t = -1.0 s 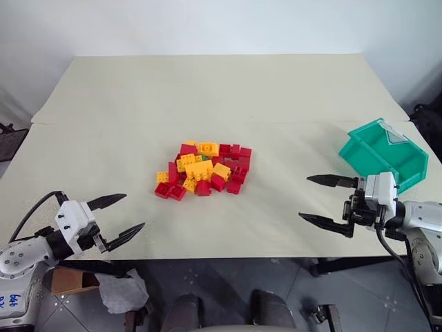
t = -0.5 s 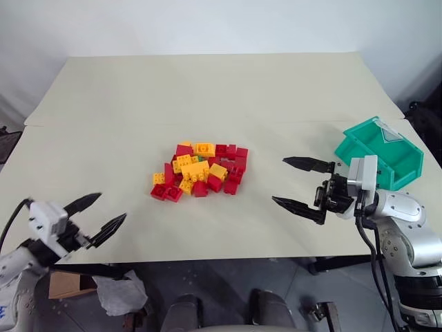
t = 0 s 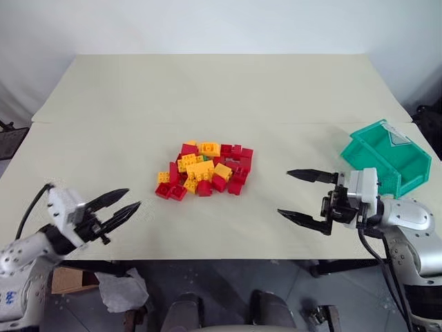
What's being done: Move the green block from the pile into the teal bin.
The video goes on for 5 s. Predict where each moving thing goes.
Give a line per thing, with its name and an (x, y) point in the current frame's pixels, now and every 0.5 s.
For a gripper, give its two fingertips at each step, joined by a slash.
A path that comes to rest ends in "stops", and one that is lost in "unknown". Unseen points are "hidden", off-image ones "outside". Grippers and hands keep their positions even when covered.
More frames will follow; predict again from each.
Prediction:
green block: (202, 161) (203, 161) (201, 161) (198, 161) (197, 161) (199, 160) (197, 160) (198, 161) (204, 162) (260, 154) (291, 195)
long yellow block: (200, 169) (200, 169) (186, 164) (172, 159) (164, 156) (165, 156) (163, 156) (164, 157) (162, 158) (168, 158) (163, 158)
yellow studded block: (187, 163) (188, 163) (184, 157) (179, 151) (177, 148) (179, 147) (177, 147) hidden hidden (180, 146) (175, 145)
red block: (189, 151) (190, 151) (186, 145) (182, 138) (180, 133) (182, 133) (180, 133) hidden hidden hidden (180, 132)
left gripper: (130, 189)/(141, 201) (212, 193)/(212, 196) (191, 184)/(191, 187) (169, 175)/(169, 178) (136, 170)/(140, 177) (121, 174)/(140, 197) (183, 147)/(191, 172) (198, 150)/(204, 169) (200, 154)/(205, 167) (257, 142)/(260, 159) (291, 178)/(290, 201)
right gripper: (287, 172)/(277, 210) (303, 178)/(289, 213) (300, 177)/(286, 212) (298, 176)/(284, 211) (294, 175)/(280, 209) (290, 171)/(278, 206) (292, 170)/(278, 204) (293, 172)/(277, 205) (294, 172)/(276, 205) (325, 181)/(303, 212) (333, 192)/(305, 221)

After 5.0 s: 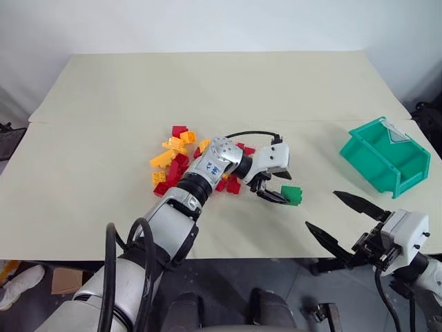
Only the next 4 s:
green block: (291, 195) (282, 201) (300, 217) (305, 218) (303, 218) (311, 206) (358, 155) (410, 140) (390, 160)
left gripper: (291, 178)/(290, 201) (257, 150)/(256, 182) (191, 153)/(198, 187) (165, 194)/(175, 228) (193, 206)/(201, 244) (197, 204)/(207, 242) (208, 179)/(222, 214) (214, 172)/(230, 202) (195, 173)/(211, 203)
right gripper: (333, 192)/(305, 221) (325, 178)/(304, 210) (312, 184)/(300, 219) (319, 198)/(312, 230) (306, 203)/(305, 235) (310, 196)/(306, 216) (359, 149)/(344, 163) (405, 128)/(390, 140) (394, 115)/(366, 135)

